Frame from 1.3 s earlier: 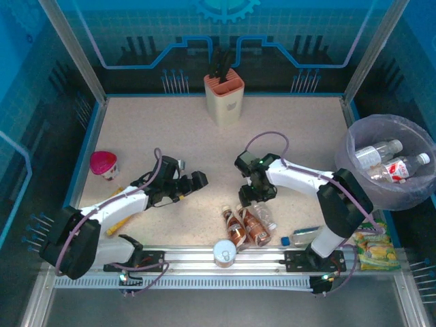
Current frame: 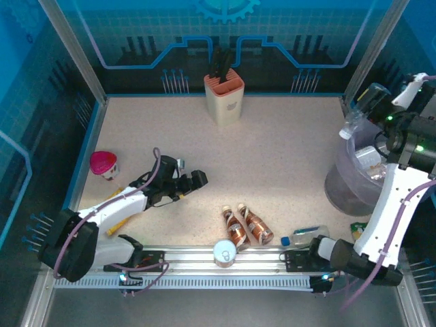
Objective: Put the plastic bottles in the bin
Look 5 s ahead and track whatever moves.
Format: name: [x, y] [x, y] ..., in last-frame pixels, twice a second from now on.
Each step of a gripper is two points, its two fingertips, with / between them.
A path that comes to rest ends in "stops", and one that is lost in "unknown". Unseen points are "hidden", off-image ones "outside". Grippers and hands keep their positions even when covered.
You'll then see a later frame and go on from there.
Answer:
clear bottle with white cap: [364, 111] [366, 121] [369, 130] [371, 138] stops
clear bottle with blue cap: [306, 236] [306, 236] [306, 236] [306, 236] [306, 236] [306, 236] [301, 237] [294, 239] [287, 240] stops
robot's left gripper: [189, 190]/[206, 181] [187, 191]/[204, 181] [188, 190]/[205, 181] [189, 189]/[206, 180] [189, 189]/[207, 180] [190, 185]/[208, 177] [195, 180]/[213, 173] [192, 178]/[209, 170] stops
robot's right gripper: [366, 96]/[377, 104] [405, 107]/[413, 117] [379, 126]/[386, 138] [380, 116]/[398, 137] [341, 123]/[369, 138] [304, 201]/[331, 213] [301, 211]/[323, 228] [290, 216]/[311, 233] [257, 183]/[279, 197] [262, 216]/[290, 225] [268, 222]/[290, 241]

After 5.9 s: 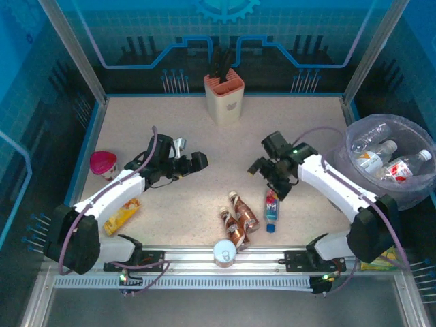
clear bottle with blue cap: [272, 208] [269, 209] [269, 209] [271, 209] [274, 204] [287, 168] [318, 147] [374, 149] [385, 153] [384, 156] [385, 158]
robot's right gripper: [254, 177]/[273, 195] [260, 192]/[284, 201] [262, 204]/[288, 204] [259, 211]/[283, 204] [262, 208]/[279, 203] [268, 193]/[280, 190] [324, 119]/[340, 121] [395, 129]/[408, 141] [376, 144]/[387, 158] [375, 131]/[396, 151] [354, 121]/[382, 137]

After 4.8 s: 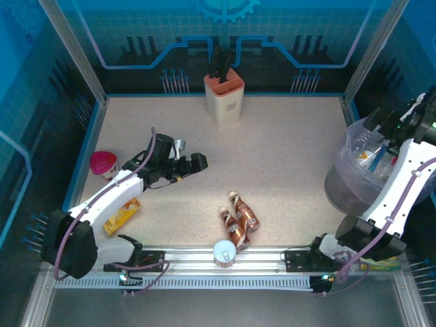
brown coffee bottle: [245, 213] [245, 213] [245, 213] [249, 209] [254, 205] [331, 153] [377, 133] [378, 142] [374, 147] stops
robot's left gripper: [188, 173]/[207, 165] [190, 173]/[208, 164] [184, 180]/[202, 170] [182, 183]/[199, 172] [182, 183]/[199, 172] [183, 182]/[200, 171] [184, 179]/[201, 168] stops
robot's right gripper: [371, 125]/[397, 144] [299, 136]/[328, 139] [244, 210]/[264, 201] [242, 219]/[258, 213] [250, 214]/[263, 210] [298, 155]/[312, 156] [376, 136]/[391, 145] [368, 142]/[382, 151] [357, 135]/[383, 150] [329, 128]/[360, 135] [263, 176]/[289, 166]

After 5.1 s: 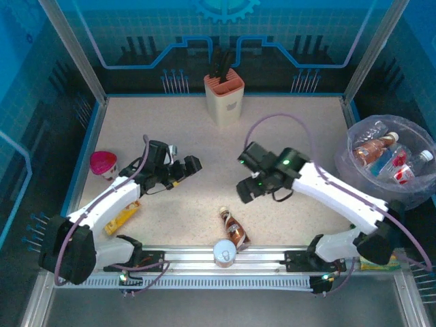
clear bottle with white cap: [369, 135] [369, 135] [369, 135] [369, 135] [369, 135] [369, 135] hidden [369, 135] [369, 135] [366, 138] [353, 137]
clear bottle with blue cap: [390, 162] [390, 162] [390, 162] [390, 162] [390, 162] [390, 162] [390, 162] hidden [392, 164] [404, 171] [400, 162]
brown coffee bottle: [374, 149] [374, 149] [374, 149] [374, 149] [374, 149] [374, 149] [374, 149] [374, 149] [372, 150] [366, 157] [356, 155]
brown coffee bottle: [235, 230] [235, 230] [236, 229] [241, 224] [257, 195] [321, 139] [387, 121] [416, 127] hidden [378, 133] [365, 124]
translucent lined bin: [384, 164] [384, 164] [384, 164] [384, 164] [384, 164] [384, 164] [384, 164] [384, 164] [383, 164] [382, 165] [376, 157]
clear bottle with red label: [407, 170] [407, 170] [407, 170] [407, 170] [407, 170] [407, 170] [407, 170] [407, 170] [407, 170] [406, 170] [396, 153]
robot's left gripper: [183, 178]/[200, 168] [178, 180]/[195, 168] [176, 183]/[192, 171] [175, 184]/[192, 172] [175, 184]/[192, 172] [176, 183]/[192, 171] [176, 176]/[193, 163] stops
robot's right gripper: [246, 194]/[269, 183] [221, 219]/[238, 209] [222, 222]/[233, 215] [227, 214]/[235, 209] [242, 180]/[250, 177] [312, 113]/[323, 109] [397, 88]/[410, 87] [430, 99]/outside [416, 110]/[428, 113] [388, 116]/[398, 120] [363, 113]/[372, 116]

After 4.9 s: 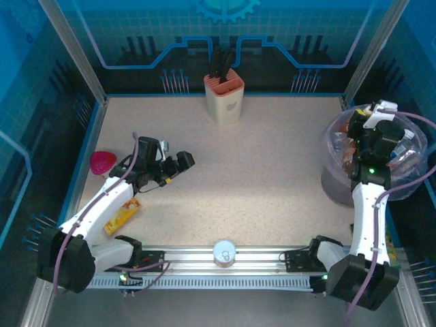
clear bottle with blue cap: [399, 161] [409, 166] hidden [409, 167] stops
brown coffee bottle: [353, 154] [374, 159] [385, 161] hidden hidden [394, 161] stops
brown coffee bottle: [363, 123] [375, 132] [374, 127] stops
clear bottle with red label: [394, 152] [405, 160] hidden [404, 157] stops
robot's left gripper: [176, 175]/[193, 163] [176, 175]/[193, 163] [176, 175]/[193, 163] [177, 174]/[194, 162] [176, 174]/[194, 162] [160, 151]/[182, 145] [119, 160]/[145, 154] [126, 160]/[150, 154] [132, 156]/[154, 151] [135, 155]/[158, 152] [138, 154]/[161, 152]
robot's right gripper: [360, 113]/[370, 115] [379, 122]/[396, 132] [387, 111]/[409, 123] [364, 109]/[375, 113] [371, 119]/[382, 124] [318, 98]/[350, 99] [275, 145]/[299, 138] [280, 157]/[304, 152] [283, 155]/[307, 151] [283, 158]/[306, 155] [284, 155]/[307, 152]

